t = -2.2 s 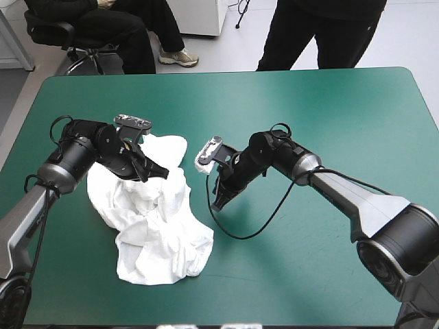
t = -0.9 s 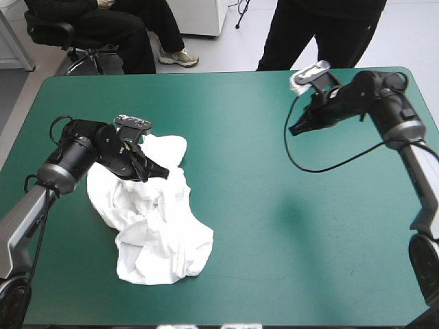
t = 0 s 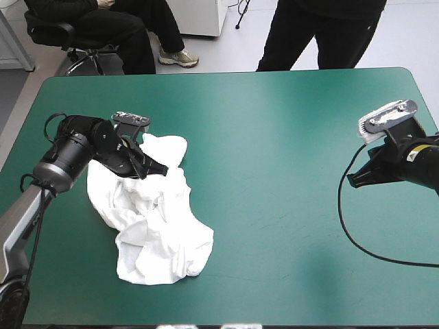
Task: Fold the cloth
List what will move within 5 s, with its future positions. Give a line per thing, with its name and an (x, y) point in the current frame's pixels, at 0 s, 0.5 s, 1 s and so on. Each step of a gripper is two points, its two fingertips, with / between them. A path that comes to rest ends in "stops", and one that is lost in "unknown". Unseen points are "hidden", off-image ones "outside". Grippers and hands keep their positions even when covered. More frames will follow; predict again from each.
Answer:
white T-shirt: (152, 212) (152, 212) (152, 212) (156, 213) (164, 215) (181, 220) (200, 226) (211, 223) stops
left gripper: (143, 178)/(145, 175) (148, 182)/(151, 178) (154, 185)/(157, 181) (163, 188)/(167, 184) (178, 189)/(181, 187) (206, 192)/(208, 189) (230, 204)/(233, 201) (234, 201)/(239, 196) (182, 168)/(201, 152) (167, 171)/(185, 155) (164, 185)/(177, 170)
right gripper: (370, 159)/(369, 154) (370, 160)/(369, 154) (369, 160)/(368, 155) (368, 161)/(367, 155) (367, 161)/(365, 156) (387, 157)/(385, 152) (390, 155)/(389, 150) (390, 154)/(389, 149) (390, 154)/(389, 149) (388, 154)/(387, 149) (385, 154)/(384, 149)

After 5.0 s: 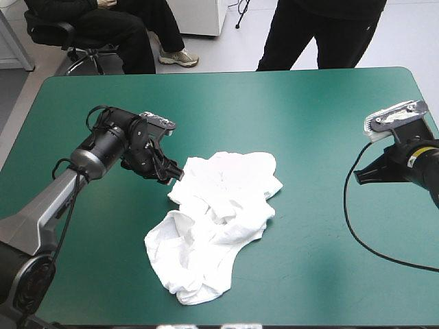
white T-shirt: (211, 223) (211, 223) (211, 223) (211, 223) (211, 223) (210, 223) (203, 205) (195, 154) (199, 108) (195, 146) (202, 196)
left gripper: (163, 184)/(176, 169) (181, 194)/(191, 177) (183, 194)/(188, 187) (183, 194)/(187, 191) (183, 194)/(187, 191) (175, 191)/(178, 188) (150, 156)/(153, 153) (108, 91)/(110, 86) (67, 54)/(66, 47) outside (92, 86)/(92, 81)
right gripper: (385, 154)/(384, 149) (385, 154)/(384, 149) (366, 160)/(364, 153) (327, 166)/(319, 154) (285, 171)/(273, 155) (271, 170)/(264, 161) (278, 134)/(276, 131) (314, 57)/(313, 53) (359, 5)/(359, 0) outside (364, 76)/(365, 67)

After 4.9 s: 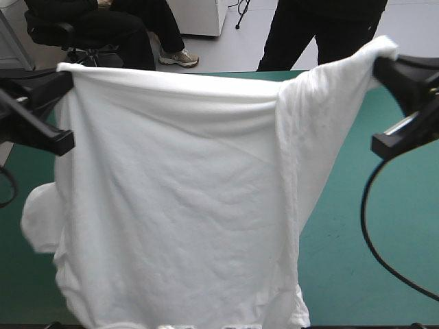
white T-shirt: (194, 193) (224, 205) (227, 208) (228, 211) (229, 213) stops
left gripper: (70, 78)/(69, 72) (156, 109)/(158, 106) (178, 102)/(180, 98) (191, 109)/(193, 106) (178, 141)/(181, 134) (158, 179)/(163, 168) (138, 218)/(145, 201) (142, 230)/(149, 211) (143, 230)/(147, 225) stops
right gripper: (375, 69)/(378, 60) (329, 95)/(327, 91) (317, 89)/(315, 86) (306, 106)/(304, 103) (317, 124)/(311, 115) (332, 142)/(323, 125) (348, 160)/(335, 136) (355, 182)/(342, 159) (335, 220)/(318, 197) (304, 236)/(288, 216) (294, 245)/(282, 230)

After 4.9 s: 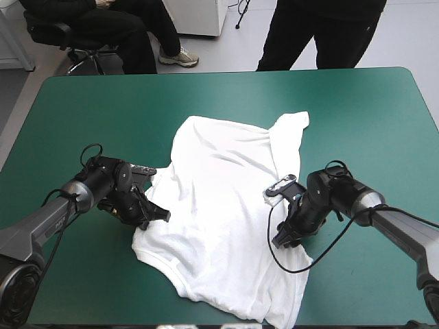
white T-shirt: (229, 217) (229, 215) (226, 210) (214, 149) (195, 148) (188, 182) (200, 212) (236, 191) (246, 188) stops
left gripper: (143, 230)/(146, 227) (143, 228)/(146, 226) (134, 205)/(137, 202) (98, 104)/(99, 99) outside outside (82, 107)/(80, 100) (154, 93)/(155, 89) (184, 108)/(186, 105) (183, 128)/(191, 108) (134, 133)/(144, 106)
right gripper: (294, 246)/(279, 227) (291, 241)/(288, 238) (285, 226)/(282, 223) (289, 112)/(288, 107) (319, 75)/(321, 66) (324, 105)/(327, 96) (294, 153)/(293, 148) (303, 133)/(302, 129) (305, 141)/(303, 137) (307, 138)/(298, 121) (326, 130)/(316, 107)

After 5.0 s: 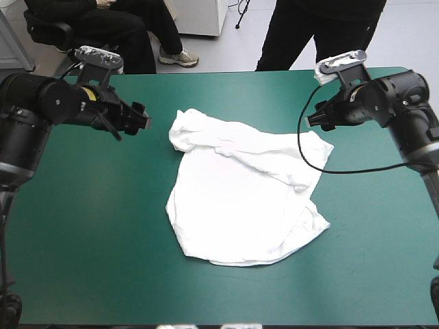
white T-shirt: (245, 189) (245, 189) (245, 189) (245, 189) (245, 189) (246, 189) (245, 189) (243, 180) (236, 153) (231, 134) (222, 134)
left gripper: (132, 133)/(142, 106) (150, 171)/(158, 148) (166, 208)/(174, 188) (168, 210)/(175, 196) (171, 211)/(176, 203) (173, 213)/(176, 210) (172, 212)/(175, 209) (167, 200)/(170, 197) (145, 154)/(146, 151) (92, 63)/(91, 56) outside
right gripper: (327, 130)/(316, 106) (338, 146)/(326, 121) (348, 163)/(336, 137) (343, 187)/(329, 162) (339, 210)/(323, 187) (333, 233)/(316, 211) (319, 239)/(307, 224) (314, 213)/(311, 210) (331, 141)/(330, 136) (382, 54)/(383, 47) outside

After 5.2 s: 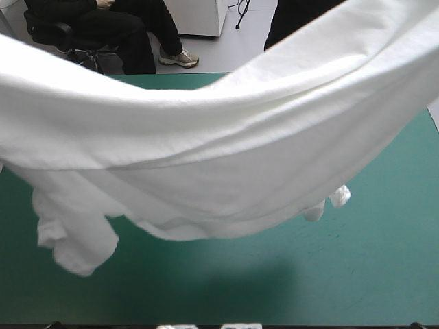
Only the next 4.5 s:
white T-shirt: (217, 142) (214, 178) (222, 101) (228, 96) (233, 97) (234, 124) (232, 147) (233, 163) (233, 182) (233, 186)
left gripper: outside outside outside outside (171, 82)/(173, 79) (167, 145)/(170, 142) (151, 187)/(155, 184) (145, 213)/(148, 210) (143, 243)/(146, 240) (144, 252)/(147, 243)
right gripper: outside outside outside outside (318, 90)/(317, 87) (315, 160)/(313, 156) (321, 205)/(318, 202) (326, 239)/(324, 235) (331, 274)/(328, 270) (335, 276)/(328, 265)

